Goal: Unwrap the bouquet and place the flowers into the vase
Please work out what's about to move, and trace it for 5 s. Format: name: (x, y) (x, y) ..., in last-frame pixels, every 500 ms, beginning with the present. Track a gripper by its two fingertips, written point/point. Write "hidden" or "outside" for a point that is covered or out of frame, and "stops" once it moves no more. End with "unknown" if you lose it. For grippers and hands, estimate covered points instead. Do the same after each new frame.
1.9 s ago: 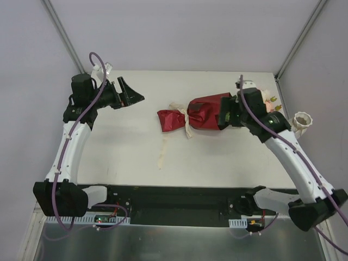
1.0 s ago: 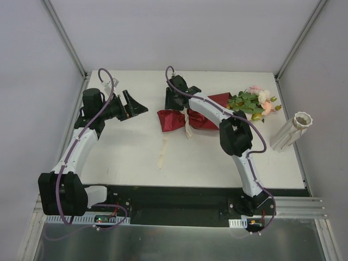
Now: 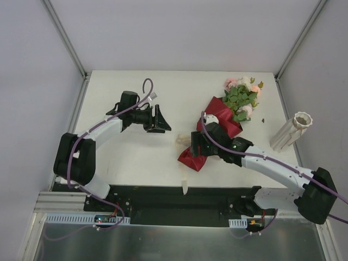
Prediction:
cream ribbon: (193, 150) (193, 150) (193, 150) (193, 150) (193, 149) (192, 144) (188, 141) stops
red and brown wrapping paper: (210, 134) (210, 134) (210, 134) (210, 134) (210, 134) (207, 132) (199, 128) (196, 126) (197, 128) stops
robot's left gripper: (165, 130)/(171, 127) (171, 136)/(175, 134) (152, 121)/(157, 119) (154, 122)/(159, 119) (155, 122)/(160, 119) (158, 124)/(162, 121) (165, 132)/(170, 128) (164, 122)/(168, 118) (165, 125)/(168, 122) (170, 131)/(173, 127) (166, 130)/(171, 127)
robot's right gripper: (191, 150)/(205, 147) (193, 140)/(207, 138) (176, 125)/(186, 121) (182, 136)/(190, 133) (183, 141)/(189, 138) (180, 136)/(180, 136) (176, 128)/(176, 128) (175, 135)/(175, 135) (175, 134)/(175, 134) (176, 137)/(176, 137) (172, 138)/(172, 138)

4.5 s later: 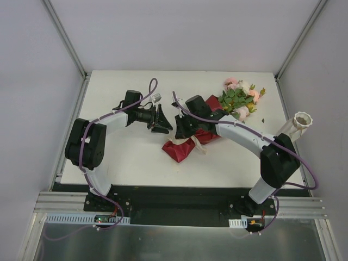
cream ribbon: (187, 141) (187, 142) (186, 142) (186, 142) (186, 142) (185, 142) (184, 141) (183, 140) (183, 139) (185, 134) (187, 135)
robot's left gripper: (170, 131)/(173, 127) (166, 130)/(171, 127) (169, 132)/(170, 132) (172, 133)/(172, 133) (172, 131)/(172, 131) (171, 131)/(172, 131) (155, 129)/(163, 127) (156, 135)/(165, 134) (164, 132)/(164, 132) (149, 118)/(150, 118) (137, 141)/(137, 141)
robot's right gripper: (176, 137)/(176, 137) (172, 138)/(172, 138) (171, 138)/(172, 138) (170, 145)/(180, 139) (166, 147)/(175, 137) (170, 135)/(172, 133) (179, 134)/(179, 134) (178, 131)/(178, 131) (179, 130)/(179, 130) (204, 118)/(204, 118) (225, 118)/(225, 118)

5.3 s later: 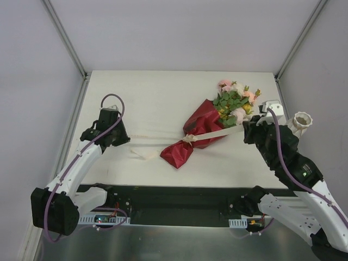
cream ribbon: (186, 139) (185, 139) (184, 139) (180, 138) (176, 140) (182, 146) (188, 151) (190, 154) stops
robot's left gripper: (128, 140)/(128, 140) (124, 135)/(124, 135) (113, 113)/(114, 113) (126, 101)/(126, 101) (137, 90)/(139, 90) (136, 95)/(146, 92) (170, 145)/(174, 145) (177, 148)/(178, 148) (175, 153)/(176, 153) stops
robot's right gripper: (245, 121)/(245, 121) (277, 135)/(277, 135) (280, 141)/(280, 141) (248, 141)/(248, 141) (211, 148)/(211, 148) (226, 155)/(229, 155) (208, 142)/(211, 142) (189, 143)/(190, 142) (189, 141)/(190, 141) (188, 143)/(189, 142) (192, 140)/(192, 140)

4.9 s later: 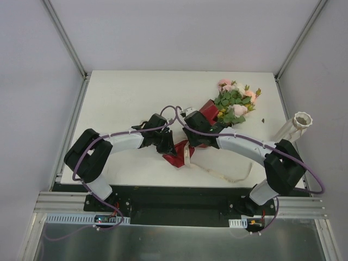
cream ribbon: (190, 154) (194, 153) (196, 150) (194, 145) (202, 138) (225, 126) (230, 138) (212, 148) (203, 153) (198, 145) (159, 130)
robot's left gripper: (176, 154)/(176, 154) (175, 155)/(175, 155) (181, 150)/(184, 150) (183, 156)/(185, 156) (183, 156)/(185, 156) (184, 156)/(185, 156) (182, 155)/(186, 155) (186, 139)/(195, 146) (204, 144)/(208, 162) (208, 139)/(208, 140) (134, 95)/(135, 95)
robot's right gripper: (192, 140)/(192, 140) (194, 136)/(194, 136) (192, 136)/(192, 136) (193, 135)/(193, 135) (203, 123)/(203, 123) (258, 96)/(258, 96) (286, 105)/(286, 105) (225, 122)/(225, 122) (212, 131)/(212, 131) (222, 122)/(223, 121) (230, 131)/(248, 126)

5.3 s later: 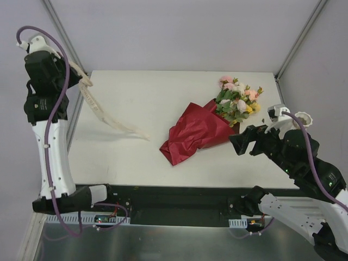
cream ribbon: (103, 113) (83, 99) (90, 115) (99, 118) stops
red and brown wrapping paper: (197, 131) (197, 131) (197, 131) (197, 131) (197, 131) (198, 131) (201, 134) (203, 138) (204, 142) (204, 145) (204, 146)
robot's left gripper: (74, 70)/(74, 70) (76, 63)/(76, 63) (88, 99)/(89, 97) (94, 111)/(101, 99) (162, 125)/(174, 121) (174, 141)/(181, 140) (188, 150)/(196, 152) (197, 176)/(207, 182) (198, 174)/(207, 180) (195, 154)/(205, 162) (198, 144)/(208, 155)
robot's right gripper: (230, 135)/(249, 130) (227, 139)/(245, 135) (222, 143)/(240, 140) (209, 147)/(227, 144) (212, 150)/(230, 150) (224, 149)/(243, 149) (227, 148)/(246, 149) (229, 147)/(248, 149) (221, 151)/(232, 151) (220, 167)/(230, 169) (220, 169)/(233, 173)

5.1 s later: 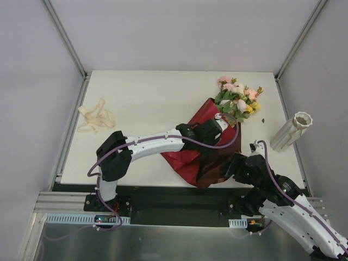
red and brown wrapping paper: (204, 146) (198, 140) (195, 136) (195, 136) (196, 139) (196, 142) (189, 145) (187, 145) stops
robot's left gripper: (199, 142)/(205, 148) (169, 110)/(173, 112) (141, 101)/(157, 104) (160, 117)/(173, 118) (165, 129)/(176, 131) (154, 123)/(167, 127) (123, 123)/(141, 128) (132, 122)/(150, 125) (143, 132)/(159, 134) (149, 133)/(163, 135) (186, 131)/(191, 132)
robot's right gripper: (221, 168)/(234, 173) (220, 173)/(233, 178) (223, 171)/(237, 176) (223, 151)/(242, 151) (211, 177)/(223, 176) (186, 158)/(202, 153) (145, 180)/(159, 167) (159, 179)/(173, 166) (163, 184)/(171, 178) (188, 166)/(197, 164) (221, 158)/(231, 160)

